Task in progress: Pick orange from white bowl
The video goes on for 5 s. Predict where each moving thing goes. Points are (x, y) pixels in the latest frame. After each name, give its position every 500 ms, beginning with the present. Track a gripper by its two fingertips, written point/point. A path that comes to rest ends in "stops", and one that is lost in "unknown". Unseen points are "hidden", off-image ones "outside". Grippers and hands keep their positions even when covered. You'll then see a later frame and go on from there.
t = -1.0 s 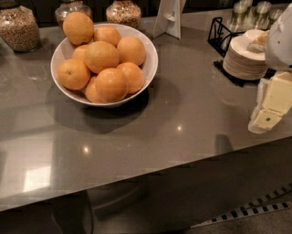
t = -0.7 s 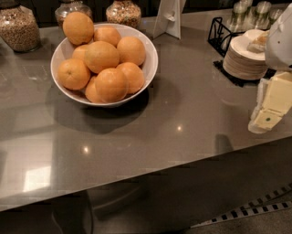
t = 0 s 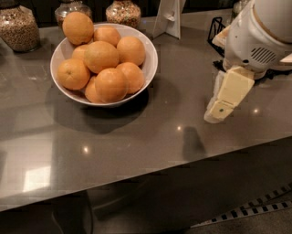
robot gripper with cream fingers: (210, 120)/(213, 42) (167, 109)/(180, 34) (141, 105)/(157, 33) (116, 104)/(135, 39) (99, 100)/(120, 45) (96, 97)/(120, 49) (97, 96)/(121, 55) (94, 99)/(120, 61) (93, 99)/(119, 63) (98, 96)/(117, 71) (98, 96)/(116, 71)

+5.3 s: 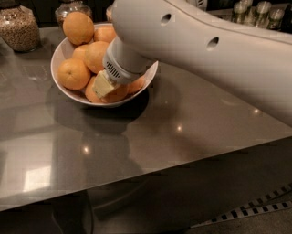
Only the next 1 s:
robot gripper with cream fingers: (98, 96)/(116, 71) (96, 93)/(114, 68) (94, 90)/(113, 65)

